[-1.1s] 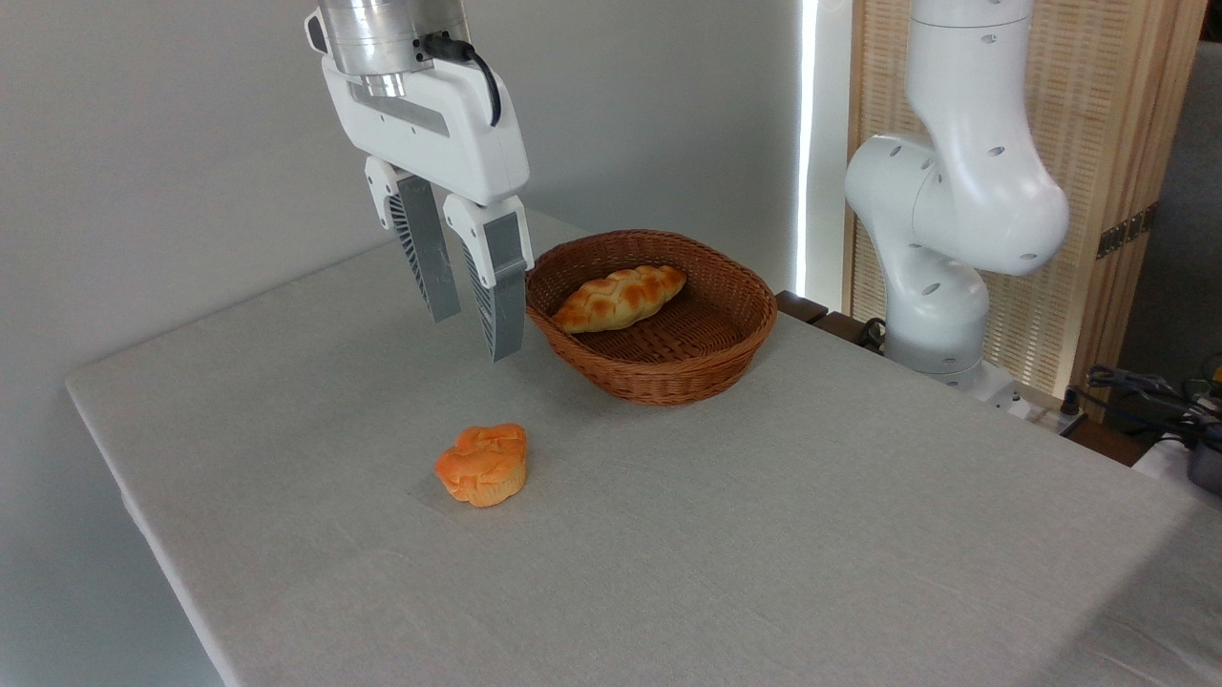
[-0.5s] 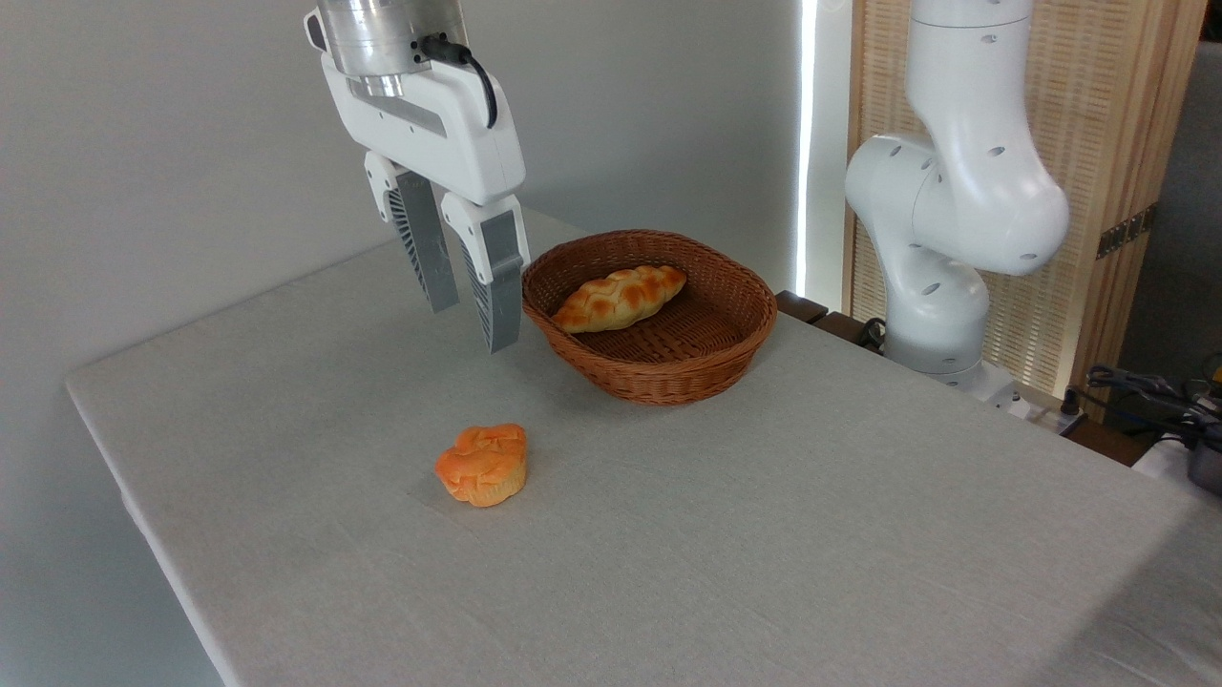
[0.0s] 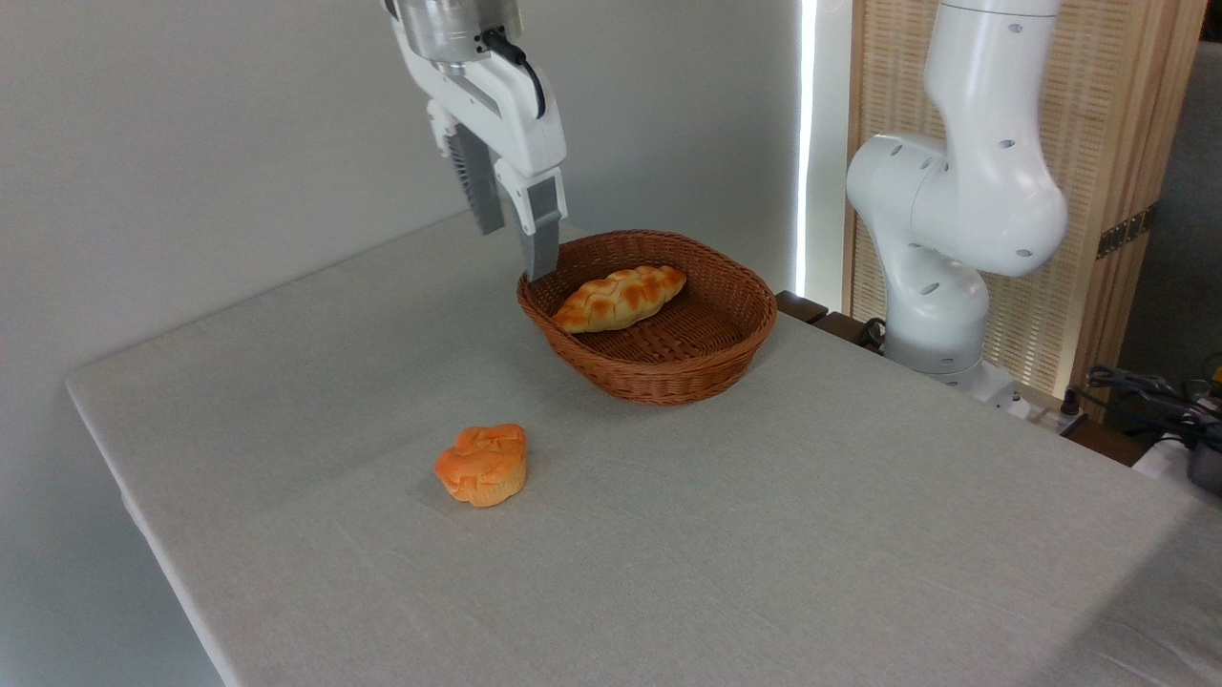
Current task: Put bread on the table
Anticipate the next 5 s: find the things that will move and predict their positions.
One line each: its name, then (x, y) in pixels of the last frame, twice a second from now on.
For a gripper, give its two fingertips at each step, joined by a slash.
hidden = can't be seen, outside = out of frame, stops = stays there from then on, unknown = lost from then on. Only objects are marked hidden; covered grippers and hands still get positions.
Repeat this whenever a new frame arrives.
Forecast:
long braided bread: (619, 300) (619, 300) (619, 300) (619, 300) (619, 300) (609, 290) (565, 257) (467, 316) (422, 384) (416, 427) (416, 427)
robot gripper: (491, 233)/(540, 277) (577, 257)/(612, 289) (585, 276)/(618, 310) (592, 290)/(624, 321) (597, 303)/(619, 325) (582, 292)/(603, 311) (544, 254)/(565, 271) (448, 312)/(469, 332) (392, 360)/(427, 393) (372, 357)/(414, 397) (403, 315)/(464, 357)

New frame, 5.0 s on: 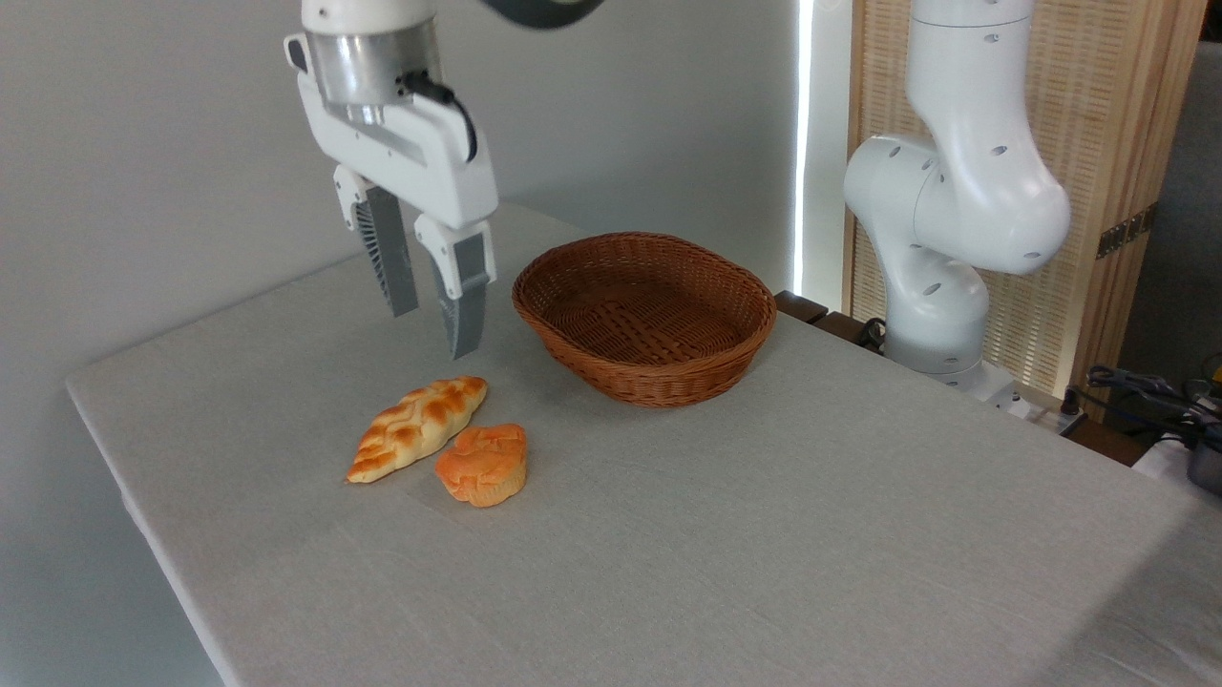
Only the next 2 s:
robot gripper: (403, 315)/(464, 357) (435, 320)/(500, 355) (448, 319)/(521, 353) stops

